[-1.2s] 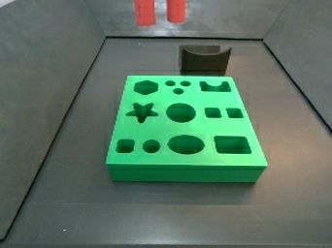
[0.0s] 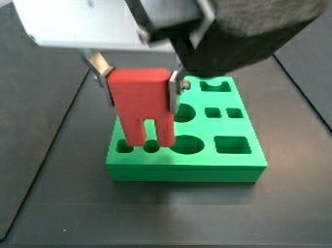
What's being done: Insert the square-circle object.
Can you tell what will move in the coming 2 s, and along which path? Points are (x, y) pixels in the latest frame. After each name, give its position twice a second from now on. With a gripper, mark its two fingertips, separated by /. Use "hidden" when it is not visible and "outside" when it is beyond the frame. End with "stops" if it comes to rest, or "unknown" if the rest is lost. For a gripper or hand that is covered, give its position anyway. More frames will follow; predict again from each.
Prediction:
red square-circle peg: (142, 105) (131, 109) (123, 115) (129, 127) (133, 134)
robot gripper: (112, 106)/(174, 113) (103, 110)/(161, 116) (95, 116)/(155, 122) (105, 128)/(158, 133) (110, 135)/(159, 139)

